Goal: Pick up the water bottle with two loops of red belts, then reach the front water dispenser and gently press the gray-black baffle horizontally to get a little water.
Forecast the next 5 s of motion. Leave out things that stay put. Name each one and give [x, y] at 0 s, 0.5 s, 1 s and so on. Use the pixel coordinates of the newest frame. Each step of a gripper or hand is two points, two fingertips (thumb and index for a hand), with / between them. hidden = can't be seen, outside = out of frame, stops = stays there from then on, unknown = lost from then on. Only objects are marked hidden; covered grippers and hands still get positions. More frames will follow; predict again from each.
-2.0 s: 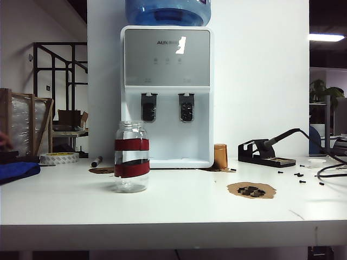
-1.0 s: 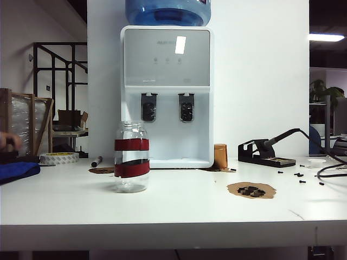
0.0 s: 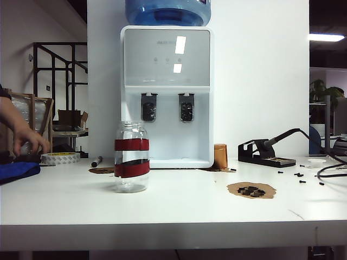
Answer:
flat black item: [23, 159] [12, 136] [11, 145] [5, 126] hidden hidden hidden hidden hidden hidden hidden
human hand on the right: [17, 155]/[35, 154] [2, 133]/[20, 133] [3, 140]/[19, 139] [3, 119]/[19, 132] outside outside outside outside outside outside outside
human hand on the left: outside [11, 152]/[5, 160] [1, 154]/[2, 161] outside outside outside outside outside outside outside outside
robot's left gripper: outside outside outside [50, 54]/[72, 36] [47, 101]/[71, 94] [81, 140]/[102, 136] [118, 136]/[145, 135] [98, 150]/[134, 146] [106, 155]/[142, 150] [120, 158]/[154, 152] [124, 171]/[158, 165]

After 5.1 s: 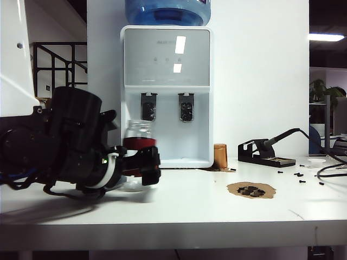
clear bottle with red bands: [138, 156] [144, 156] [143, 154] [142, 154] [145, 157] [145, 150] [148, 137] [143, 124] [144, 119] [140, 123] [141, 121]
robot's left gripper: [127, 179]/[161, 173] [135, 174]/[169, 167] [136, 175]/[162, 170] [138, 176]/[163, 170] [137, 165]/[170, 157] [141, 163]/[165, 157] [146, 142]/[169, 141] [139, 128]/[162, 132] [129, 126]/[151, 125] [136, 130]/[158, 129] [138, 122]/[159, 120]

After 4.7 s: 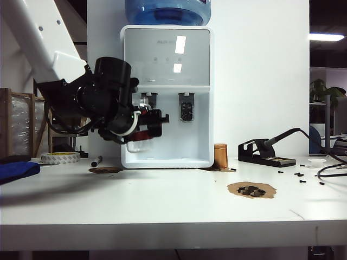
clear bottle with red bands: [139, 125] [143, 118] [146, 122] [147, 123] [150, 122] [149, 120] [147, 121] [147, 124] [146, 123] [141, 118] [145, 120]
robot's left gripper: [134, 132]/[156, 130] [138, 125]/[159, 122] [140, 128]/[160, 126] [141, 131]/[161, 128] [144, 128]/[164, 125] [143, 128]/[163, 125] [143, 127]/[162, 124] [141, 130]/[161, 127] [139, 130]/[158, 128] [135, 122]/[155, 119] [143, 127]/[162, 123]

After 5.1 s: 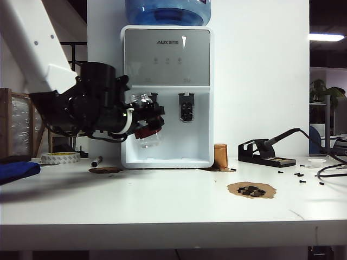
clear bottle with red bands: [145, 121] [130, 129] [125, 141] [121, 149] [120, 148] [128, 142] [130, 150] [133, 152] stops
robot's left gripper: [144, 126]/[162, 121] [128, 131]/[148, 131] [126, 146]/[147, 146] [118, 153]/[139, 153] [119, 148]/[140, 147] [126, 144]/[147, 143] [127, 152]/[148, 151] [132, 155]/[153, 154] [131, 156]/[155, 155] [130, 154]/[158, 153] [125, 146]/[155, 144]

